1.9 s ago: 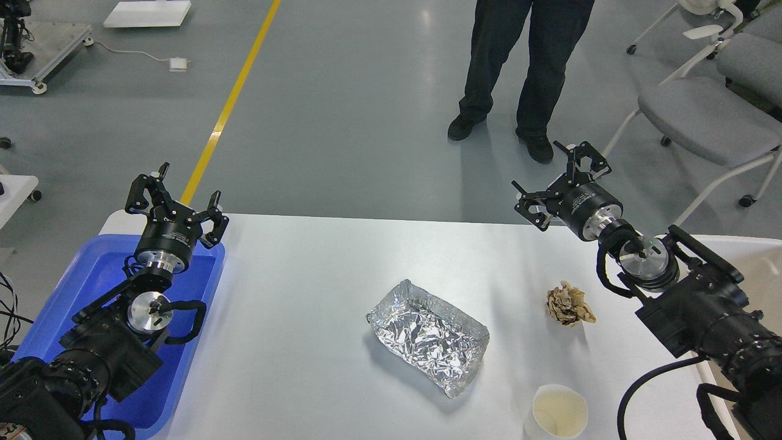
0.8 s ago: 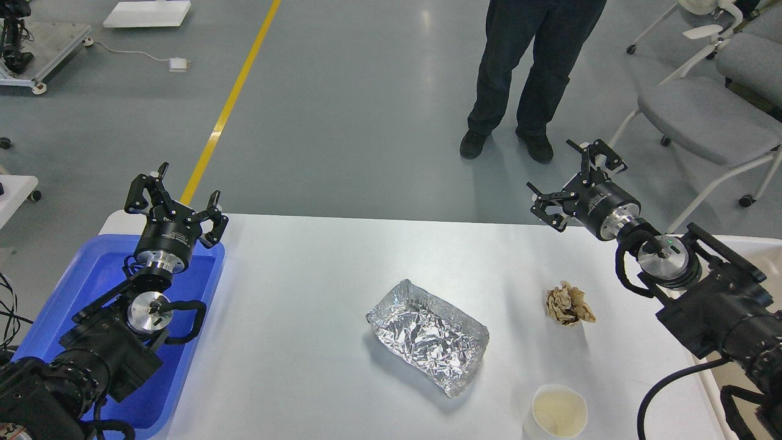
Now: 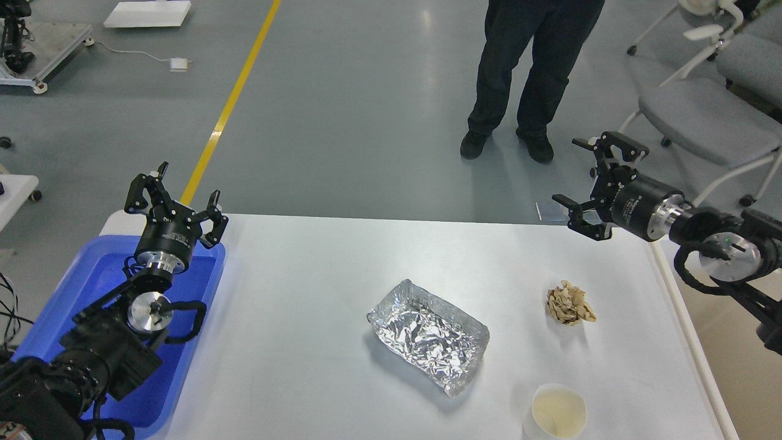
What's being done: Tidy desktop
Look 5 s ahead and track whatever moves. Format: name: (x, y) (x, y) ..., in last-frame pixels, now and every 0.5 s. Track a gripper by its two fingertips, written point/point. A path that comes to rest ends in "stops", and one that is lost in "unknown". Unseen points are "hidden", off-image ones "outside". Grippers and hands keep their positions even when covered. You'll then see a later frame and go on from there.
robot's right gripper: (581, 139)/(562, 189) (610, 200)/(621, 246) (632, 286)/(668, 316) (641, 350)/(686, 373) (646, 352)/(693, 373) (614, 316)/(657, 339) (609, 344)/(659, 356) (615, 355)/(669, 362) (581, 341)/(634, 345) (571, 372)/(624, 370) (567, 391)/(621, 388)

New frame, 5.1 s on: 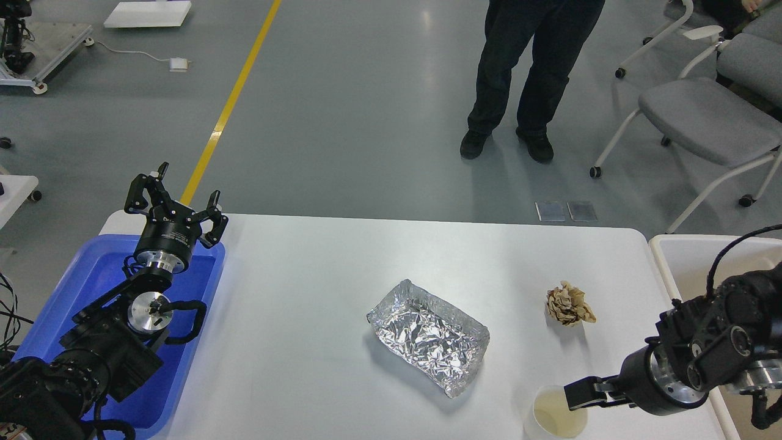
white paper cup: (556, 414) (556, 414) (556, 414) (554, 414) (548, 402) (558, 352) (606, 292) (654, 224) (715, 144) (775, 143) hidden
robot's right gripper: (563, 392)/(617, 390) (540, 401)/(592, 402) (534, 395)/(575, 398) (554, 397)/(554, 397) (559, 396)/(559, 396) (569, 347)/(569, 347) (620, 283)/(620, 283) (673, 209)/(673, 209) (735, 149)/(735, 149) outside outside

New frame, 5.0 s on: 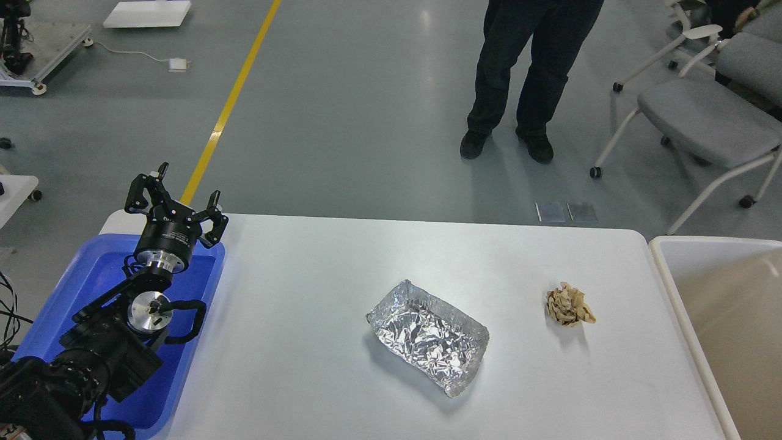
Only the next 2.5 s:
robot's right gripper: outside outside outside outside outside/(763, 257) (717, 104)/(667, 142)

